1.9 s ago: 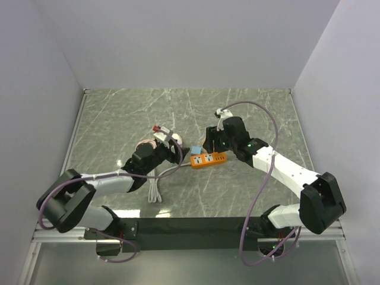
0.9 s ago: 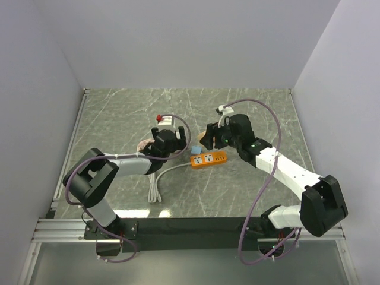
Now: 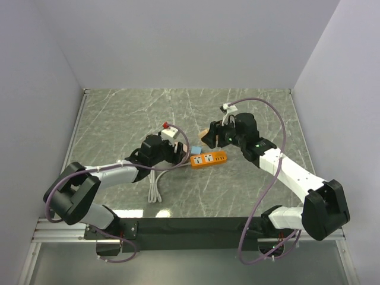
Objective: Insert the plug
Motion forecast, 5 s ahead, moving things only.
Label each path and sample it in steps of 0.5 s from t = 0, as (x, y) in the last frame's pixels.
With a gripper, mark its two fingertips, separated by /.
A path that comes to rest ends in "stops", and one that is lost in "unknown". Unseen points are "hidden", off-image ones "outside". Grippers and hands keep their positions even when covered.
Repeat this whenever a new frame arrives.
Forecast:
white cube adapter: (177, 147) (177, 149) (179, 152) hidden hidden (173, 147) (173, 146) (172, 146) (172, 146) (172, 146) (168, 140)
robot's left gripper: (174, 146)/(185, 153) (173, 147)/(186, 156) (166, 150)/(184, 156) (170, 152)/(182, 158) (174, 149)/(182, 159) (173, 145)/(180, 155) (170, 138)/(181, 153) (165, 137)/(181, 149) (157, 150)/(176, 155) (154, 158)/(173, 161) (148, 151)/(166, 152)

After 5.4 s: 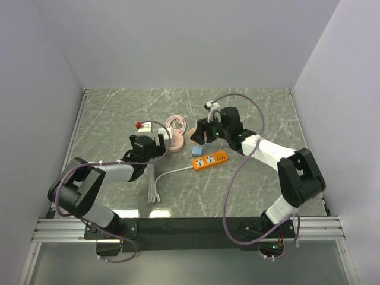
pink round socket: (175, 142) (170, 135) (169, 134) (169, 134) (168, 134) (167, 134) (168, 134) (168, 133) (166, 132) stops
white cube adapter: (164, 134) (162, 124) (163, 123) (163, 123) (163, 123) hidden hidden hidden hidden (160, 121) (160, 121)
tan cube adapter: (194, 134) (186, 130) (183, 126) (174, 128) (171, 129) (171, 129) (172, 129) (171, 129) (170, 128) stops
robot's left gripper: (145, 145)/(163, 144) (140, 134)/(158, 131) (144, 125)/(161, 123) (147, 123)/(163, 121) (150, 122)/(165, 120) (151, 120)/(166, 119) (152, 119)/(167, 118) (153, 118)/(168, 118) (153, 120)/(168, 119) (146, 124)/(161, 122) (140, 118)/(155, 115)
robot's right gripper: (191, 137)/(199, 132) (182, 134)/(190, 129) (180, 129)/(188, 123) (173, 132)/(180, 124) (171, 133)/(178, 124) (170, 134)/(176, 125) (171, 135)/(177, 126) (172, 135)/(178, 126) (168, 134)/(175, 125) stops

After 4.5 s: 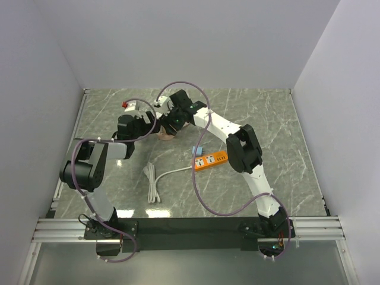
pink round socket: (166, 132) (165, 132) (164, 131) (166, 135) (171, 148) (170, 155) (170, 154) (169, 154) (167, 153) (169, 156) (170, 156)
white cube adapter: (160, 121) (160, 121) (159, 119) (160, 122) (163, 134) (163, 141) hidden hidden hidden (164, 142) (164, 142)
tan cube adapter: (168, 128) (168, 128) (166, 127) (168, 131) (175, 144) (174, 150) (173, 149) (172, 149) (171, 150) (173, 152) (175, 151)
robot's left gripper: (145, 124)/(161, 122) (140, 118)/(155, 115) (150, 118)/(162, 117) (151, 121)/(163, 121) (148, 124)/(161, 124) (155, 140)/(168, 140) (156, 140)/(169, 140) (156, 139)/(168, 140) (156, 139)/(168, 139) (154, 132)/(168, 132) (149, 125)/(165, 126)
robot's right gripper: (167, 134)/(174, 125) (167, 134)/(173, 125) (166, 133)/(172, 124) (167, 135)/(173, 126) (174, 150)/(180, 140) (173, 158)/(179, 148) (169, 157)/(177, 147) (169, 159)/(176, 150) (167, 156)/(175, 147) (170, 158)/(181, 147) (183, 144)/(197, 135)

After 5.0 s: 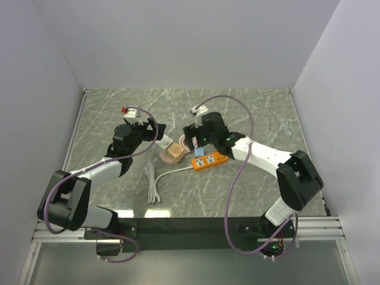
blue plug: (199, 152) (199, 152) (199, 152) (198, 154) hidden hidden hidden (188, 141) (185, 155) (180, 166) (180, 167)
robot's left gripper: (149, 124)/(165, 125) (150, 123)/(166, 125) (149, 125)/(166, 126) (149, 125)/(166, 126) (148, 124)/(166, 126) (147, 123)/(164, 125) (145, 126)/(163, 128) (149, 128)/(165, 137) (172, 144)/(177, 166) (182, 150)/(183, 174) (185, 159)/(184, 173)
robot's right gripper: (184, 142)/(199, 134) (196, 137)/(206, 135) (196, 144)/(206, 142) (193, 151)/(204, 148) (190, 153)/(201, 149) (192, 158)/(203, 154) (189, 157)/(198, 153) (188, 145)/(194, 141) (185, 157)/(186, 153) (181, 168)/(179, 163) (182, 169)/(179, 164)

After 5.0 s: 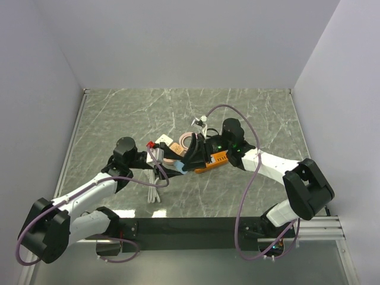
robot's left gripper: (185, 160)/(184, 173) (183, 155)/(183, 174) (182, 155)/(182, 174) (184, 160)/(183, 176) (185, 168)/(184, 175) (186, 168)/(185, 175) (188, 156)/(189, 162) (189, 154)/(191, 160) (186, 154)/(188, 160) (181, 157)/(184, 162) (182, 156)/(185, 162)
robot's right gripper: (182, 169)/(179, 164) (181, 169)/(178, 165) (180, 170)/(178, 166) (180, 170)/(178, 166) (181, 171)/(179, 168) (187, 159)/(188, 149) (182, 156)/(193, 149) (179, 155)/(192, 150) (178, 155)/(189, 150) (173, 159)/(182, 155) (175, 159)/(183, 155)

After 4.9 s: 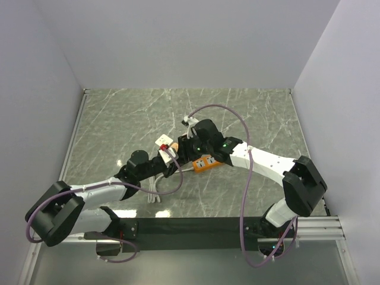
blue plug: hidden hidden hidden (200, 160) (203, 159) (206, 159) (210, 159) (210, 159) (210, 159) (210, 159) hidden
robot's left gripper: (182, 157)/(185, 162) (184, 156)/(187, 162) (186, 151)/(192, 162) (191, 149)/(197, 163) (196, 154)/(200, 167) (198, 159)/(202, 171) (201, 158)/(205, 170) (202, 156)/(206, 167) stops
robot's right gripper: (175, 160)/(182, 156) (179, 158)/(186, 155) (190, 157)/(198, 155) (196, 156)/(204, 154) (198, 153)/(207, 151) (205, 152)/(214, 150) (206, 151)/(215, 149) (206, 151)/(215, 149) (205, 151)/(214, 149) (206, 152)/(215, 150) (208, 154)/(216, 153)

